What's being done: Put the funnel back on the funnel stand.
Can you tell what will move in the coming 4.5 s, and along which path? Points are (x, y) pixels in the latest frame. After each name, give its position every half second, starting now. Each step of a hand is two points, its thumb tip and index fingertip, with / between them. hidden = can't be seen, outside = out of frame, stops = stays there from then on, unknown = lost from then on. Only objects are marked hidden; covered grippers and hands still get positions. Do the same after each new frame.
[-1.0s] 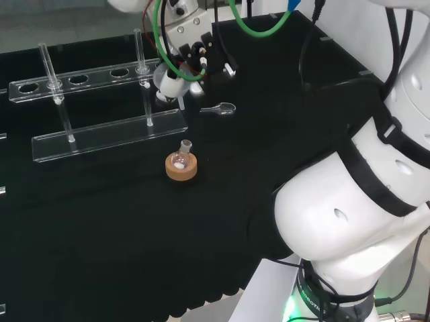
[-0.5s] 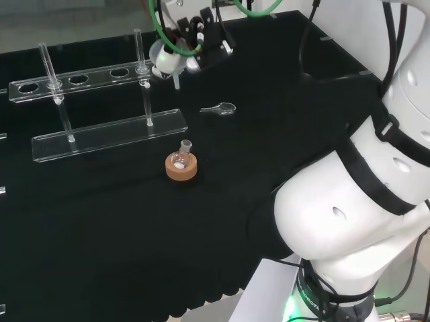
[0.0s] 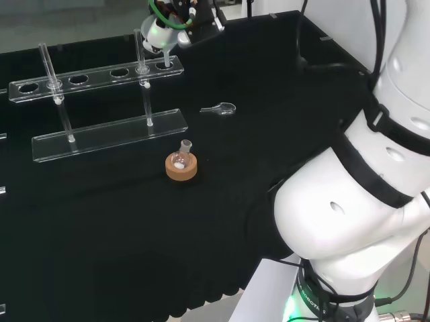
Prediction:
translucent plastic funnel: (160, 38) (157, 35) (158, 35) (163, 36) (164, 38) (163, 46) (168, 56) (163, 62) stops
robot hand: (149, 47)/(163, 38) (147, 44)/(160, 36) (148, 43)/(161, 35) (153, 44)/(166, 36) (155, 47)/(167, 38) (153, 54)/(165, 43) (155, 59)/(165, 44) (152, 65)/(161, 35) (154, 60)/(161, 20) (168, 54)/(176, 8)

